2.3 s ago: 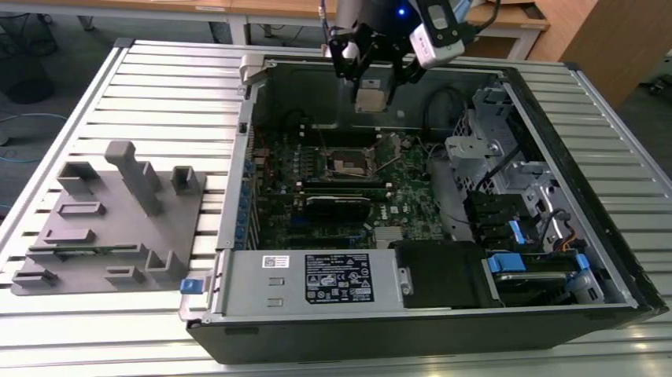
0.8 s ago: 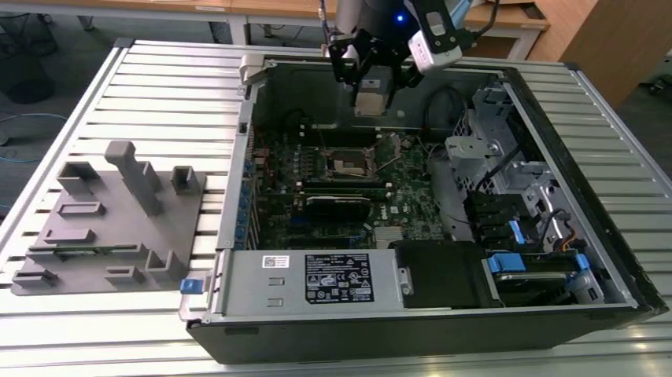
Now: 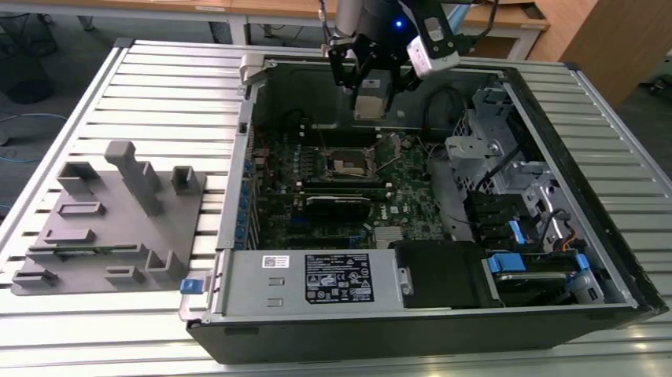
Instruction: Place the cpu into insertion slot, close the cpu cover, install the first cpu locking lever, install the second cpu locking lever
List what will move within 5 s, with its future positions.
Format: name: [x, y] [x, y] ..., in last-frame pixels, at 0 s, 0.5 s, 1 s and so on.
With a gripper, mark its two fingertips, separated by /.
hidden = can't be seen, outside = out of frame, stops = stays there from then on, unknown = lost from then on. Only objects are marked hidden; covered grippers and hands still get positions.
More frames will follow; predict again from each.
silver square CPU: [369, 107] [368, 108] [367, 110] [366, 111] [365, 113] [365, 114] [365, 116] stops

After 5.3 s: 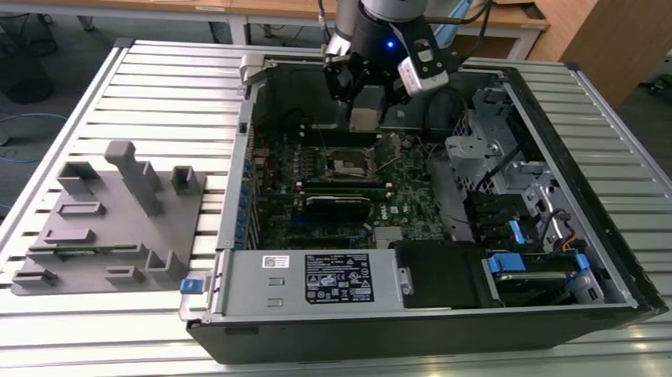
silver square CPU: [364, 120] [364, 121] [363, 122] [362, 123] [362, 124] [362, 124] [362, 125] [362, 128] [361, 130] stops
gripper: [378, 129]/[351, 128] [378, 129]/[350, 128] [377, 130]/[350, 130] [376, 132]/[349, 131] [376, 132]/[349, 131] [376, 132]/[349, 132] [376, 133]/[349, 132] [375, 135]/[349, 134] [375, 138]/[348, 137] [374, 140]/[348, 140] [374, 144]/[347, 143]

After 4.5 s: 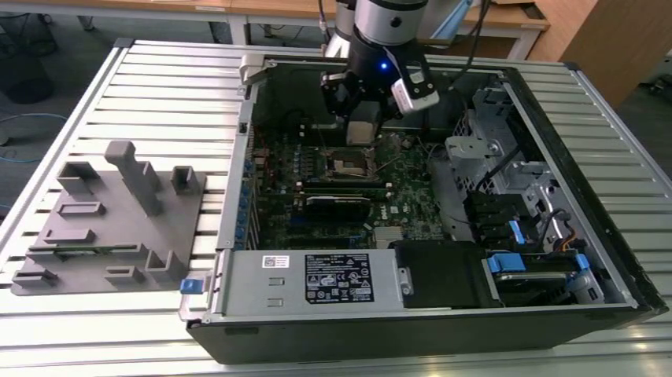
silver square CPU: [360, 133] [359, 135] [358, 137] [357, 139] [355, 141] stops
gripper: [374, 140]/[348, 140] [374, 144]/[347, 143] [373, 146]/[347, 145] [372, 147]/[346, 147] [370, 148]/[344, 148] [368, 151]/[342, 150] stops

